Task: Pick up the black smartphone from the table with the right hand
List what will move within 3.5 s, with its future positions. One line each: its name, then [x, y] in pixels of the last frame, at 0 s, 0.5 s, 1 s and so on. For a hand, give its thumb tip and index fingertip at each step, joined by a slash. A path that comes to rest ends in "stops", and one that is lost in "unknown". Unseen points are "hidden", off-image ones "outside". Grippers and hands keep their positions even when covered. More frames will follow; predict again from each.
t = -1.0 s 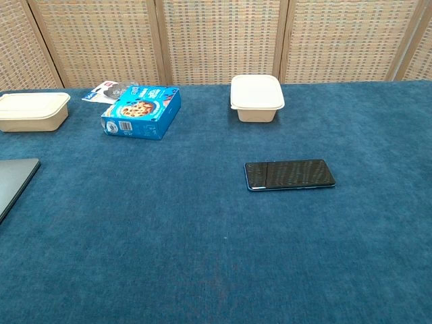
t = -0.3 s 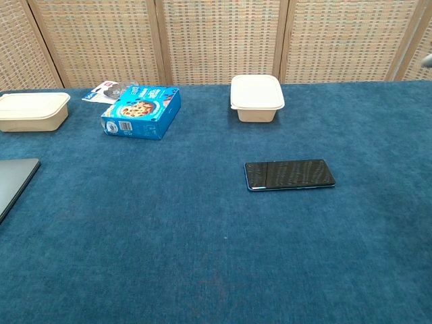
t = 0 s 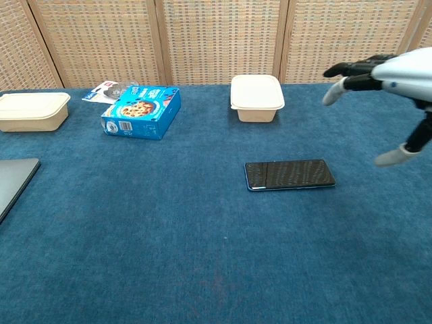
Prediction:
black smartphone with blue back: [289, 175] [289, 175] [289, 175] [290, 175] [278, 166] [266, 153] [279, 152] [296, 158]
right robot hand: [376, 162]/[325, 103] [273, 188]/[246, 144] [264, 194]/[246, 156] [264, 195]/[249, 162] [256, 181]/[241, 148] [256, 150]/[246, 115] [299, 148]/[287, 108] [338, 169]/[321, 117]

